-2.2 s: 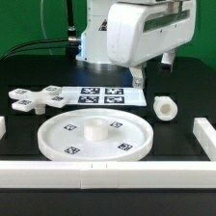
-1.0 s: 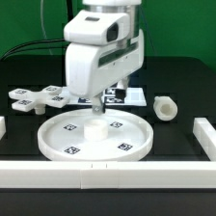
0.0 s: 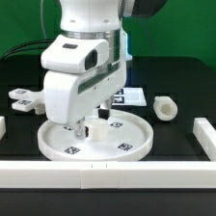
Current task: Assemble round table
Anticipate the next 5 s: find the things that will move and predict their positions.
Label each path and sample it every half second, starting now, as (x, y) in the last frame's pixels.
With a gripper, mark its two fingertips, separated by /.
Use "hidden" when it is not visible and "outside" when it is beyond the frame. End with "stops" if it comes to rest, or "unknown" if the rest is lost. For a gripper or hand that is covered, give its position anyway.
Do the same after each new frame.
white round tabletop: (96, 136) (96, 136) (101, 139) (109, 141) (129, 142) (139, 142) (144, 142) stops
gripper: (82, 136)/(101, 120) (88, 138)/(102, 125) (90, 136)/(101, 126) (105, 142)/(115, 131) (125, 143)/(135, 131) (138, 142)/(148, 131) (139, 142)/(150, 131) (136, 130)/(156, 114) (152, 105)/(178, 95) (149, 101)/(180, 94) (150, 99)/(182, 95)

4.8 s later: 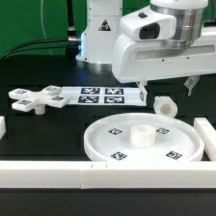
white cylindrical table leg: (165, 108) (165, 108) (165, 108) (165, 108) (165, 108) (169, 105) (171, 94) (168, 82) (165, 71) (160, 70) (149, 79)
gripper: (150, 100)/(182, 96) (148, 96)/(181, 94) (152, 95)/(185, 93) (151, 103)/(184, 101) (151, 109)/(182, 107) (158, 109)/(177, 108) (161, 92)/(181, 89) (161, 81)/(182, 76) (153, 69)/(175, 63) (151, 72)/(173, 67) (138, 77)/(161, 73)

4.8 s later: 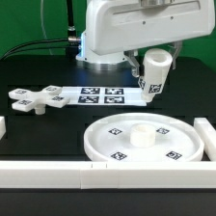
white cylindrical table leg: (155, 74) (140, 86) (146, 94) (152, 101) (150, 100) (147, 103) (146, 106) (144, 108) (143, 109) (141, 110) (140, 110)
gripper: (143, 75)/(165, 70) (126, 87)/(151, 83) (135, 96)/(160, 93) (139, 100)/(163, 96) (139, 96)/(163, 93) (131, 99)/(156, 96) (134, 105)/(158, 102) (131, 105)/(160, 102) (118, 101)/(157, 97) (109, 95)/(149, 91) (105, 96)/(145, 92)

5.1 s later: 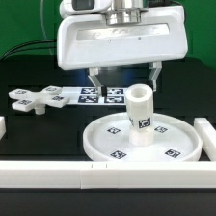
gripper: (106, 96)/(146, 92) (120, 99)/(159, 91) (111, 105)/(149, 94) (114, 108)/(153, 96) (122, 107)/(150, 99) (123, 106)/(148, 99) (130, 101)/(157, 100) (129, 98)/(153, 102) (138, 96)/(154, 103) (151, 96)/(157, 105) (143, 94)/(162, 106)

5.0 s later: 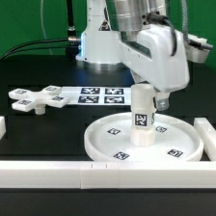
gripper: (143, 94)/(162, 106) (133, 98)/(165, 104) (124, 100)/(164, 100) (125, 103)/(164, 96) (125, 107)/(159, 96) (131, 109)/(153, 95) (141, 110)/(158, 95) (143, 107)/(154, 98) (138, 106)/(156, 98) (134, 106)/(159, 102) (130, 104)/(156, 104)

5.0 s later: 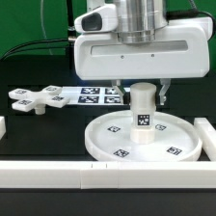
gripper: (130, 104)/(156, 104) (134, 102)/(152, 107) (138, 101)/(150, 108) (144, 101)/(141, 108) (145, 98)/(144, 110) (138, 98)/(154, 107) (131, 100)/(162, 104) (126, 101)/(166, 101) (125, 104)/(165, 98) (129, 107)/(161, 97) (135, 110)/(152, 97)

